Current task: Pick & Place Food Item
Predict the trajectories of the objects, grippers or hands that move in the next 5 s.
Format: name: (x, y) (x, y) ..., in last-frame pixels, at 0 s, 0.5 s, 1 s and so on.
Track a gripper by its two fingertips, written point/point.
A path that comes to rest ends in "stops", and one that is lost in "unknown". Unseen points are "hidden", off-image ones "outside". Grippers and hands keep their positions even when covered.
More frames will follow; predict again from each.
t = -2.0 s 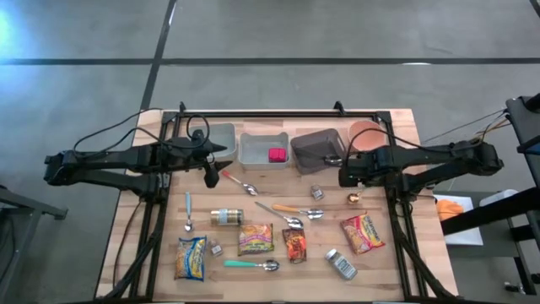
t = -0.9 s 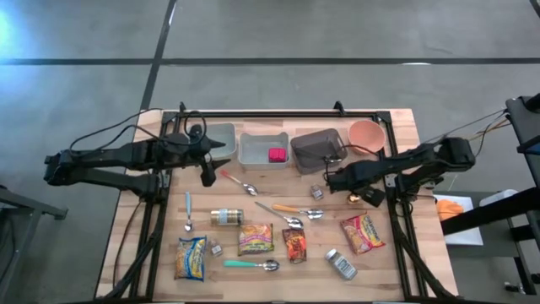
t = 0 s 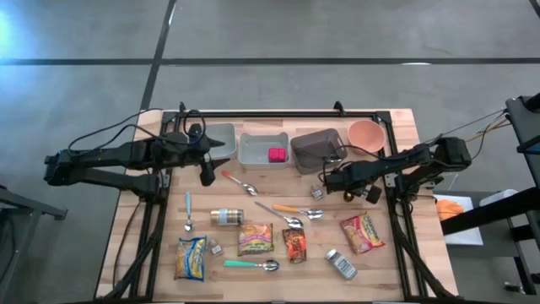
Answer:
gold spoon with green handle: (359, 186) (358, 186) (356, 186) (352, 182) (338, 164) (324, 146) (320, 144) (318, 147) stops
robot's left gripper: (225, 144)/(230, 159) (225, 144)/(230, 159) (225, 144)/(230, 159) (226, 143)/(231, 158) (232, 141)/(238, 155) (241, 142)/(246, 156) stops
robot's right gripper: (352, 191)/(353, 191) (352, 192)/(352, 192) (350, 194)/(350, 194) (357, 190)/(357, 190) (344, 159)/(344, 159) (330, 149)/(330, 149) (327, 151)/(327, 151) (325, 151)/(325, 151) (321, 154)/(321, 154) stops

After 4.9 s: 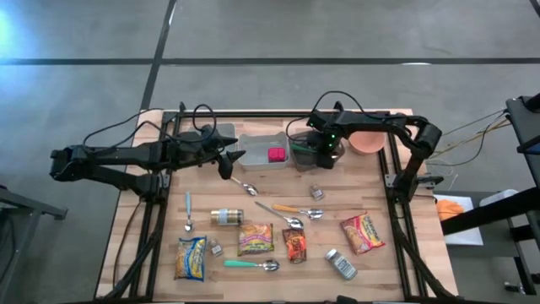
robot's left gripper: (238, 141)/(245, 152) (238, 141)/(245, 152) (238, 141)/(245, 152) (238, 141)/(245, 152) (238, 141)/(245, 152) (238, 141)/(245, 152) (238, 141)/(245, 152) (237, 143)/(244, 153) (236, 145)/(243, 156) (235, 153)/(241, 164) (235, 153)/(241, 164)
robot's right gripper: (319, 156)/(319, 156) (321, 155)/(321, 155) (318, 152)/(318, 152) (318, 152)/(318, 152) (317, 157)/(318, 156) (316, 160)/(320, 154) (320, 156)/(325, 148) (323, 169)/(329, 161) (311, 200)/(314, 189) (308, 216)/(313, 206) (349, 224)/(359, 216)

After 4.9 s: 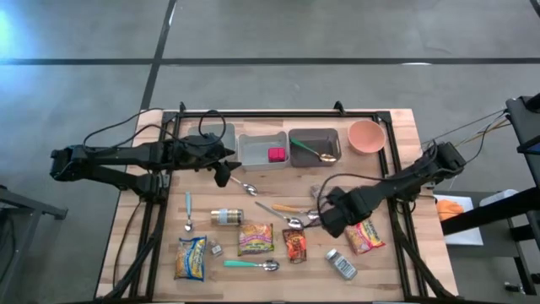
pink ramen packet: (362, 234) (362, 234) (362, 234) (362, 234) (362, 234) (362, 234) (362, 235) (362, 237) (361, 239) (355, 245) (352, 243)
robot's right gripper: (344, 219)/(352, 211) (359, 236)/(370, 232) (370, 261)/(372, 247) (383, 256)/(383, 243) (382, 254)/(384, 243) (380, 250)/(382, 239) (380, 245)/(382, 236) (380, 244)/(380, 244) (382, 245)/(382, 245) (371, 234)/(371, 234) (366, 231)/(366, 231)

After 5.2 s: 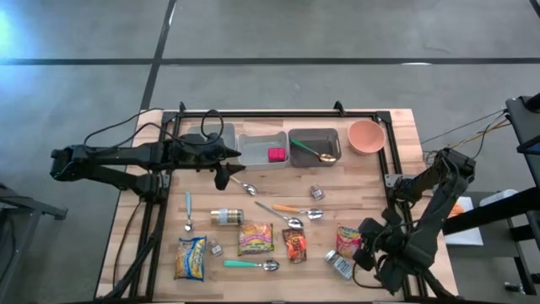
pink ramen packet: (351, 242) (336, 233) (322, 210) (302, 205) (283, 194) (270, 181) (262, 175) (260, 175) (261, 175) (259, 178) (259, 184)
robot's left gripper: (241, 155)/(245, 168) (241, 155)/(246, 167) (243, 159)/(246, 171) (245, 177)/(245, 192) (251, 184)/(252, 200) (262, 184)/(268, 201) (261, 181)/(270, 196) (259, 179)/(268, 192) (263, 186)/(263, 187) (254, 187)/(254, 187) (245, 186)/(245, 186)
robot's right gripper: (361, 231)/(361, 231) (346, 221)/(346, 221) (332, 202)/(332, 202) (310, 192)/(310, 192) (286, 182)/(286, 182) (275, 169)/(275, 169) (266, 166)/(266, 166) (264, 165)/(264, 165) (264, 168)/(264, 168) (263, 170)/(263, 170) (264, 177)/(264, 177)

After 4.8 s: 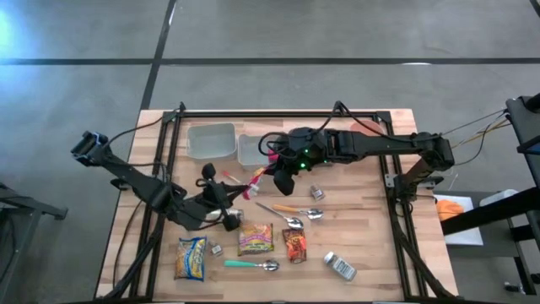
pink ramen packet: (256, 182) (263, 187) (275, 210) (286, 236) (285, 234) (281, 232) stops
robot's left gripper: (248, 186)/(248, 186) (245, 187)/(245, 187) (243, 192)/(246, 202) (243, 198)/(245, 220) (248, 204)/(247, 227) (253, 206)/(250, 228) (254, 206)/(252, 228) (256, 213)/(253, 233) (256, 218)/(253, 234) (255, 224)/(253, 235) (255, 224)/(253, 235)
robot's right gripper: (264, 173)/(264, 173) (264, 178)/(264, 178) (271, 196)/(271, 196) (288, 225)/(288, 225) (289, 226)/(289, 226) (286, 226)/(286, 226) stops

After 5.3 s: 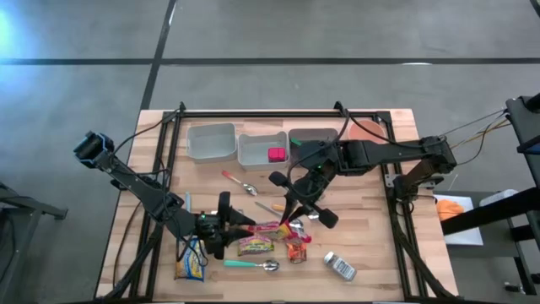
pink ramen packet: (278, 230) (275, 233) (275, 236) (275, 235) (273, 234) (266, 224) (257, 217) (246, 187) (234, 153) (221, 129) (219, 129)
robot's left gripper: (255, 225)/(254, 234) (254, 234)/(253, 235) (253, 234)/(253, 234) (252, 230)/(252, 230) (252, 228)/(252, 228) (248, 221)/(248, 221) (246, 212)/(246, 212) (238, 183)/(238, 183) (227, 142)/(227, 142) (215, 121)/(215, 121) (218, 124)/(218, 124)
robot's right gripper: (283, 228)/(283, 228) (283, 228)/(282, 228) (282, 227)/(282, 227) (283, 227)/(281, 225) (286, 230)/(275, 216) (280, 202)/(275, 186) (281, 195)/(278, 178) (293, 198)/(293, 182) (303, 211)/(305, 198) (296, 218)/(297, 204) (295, 217)/(296, 204)

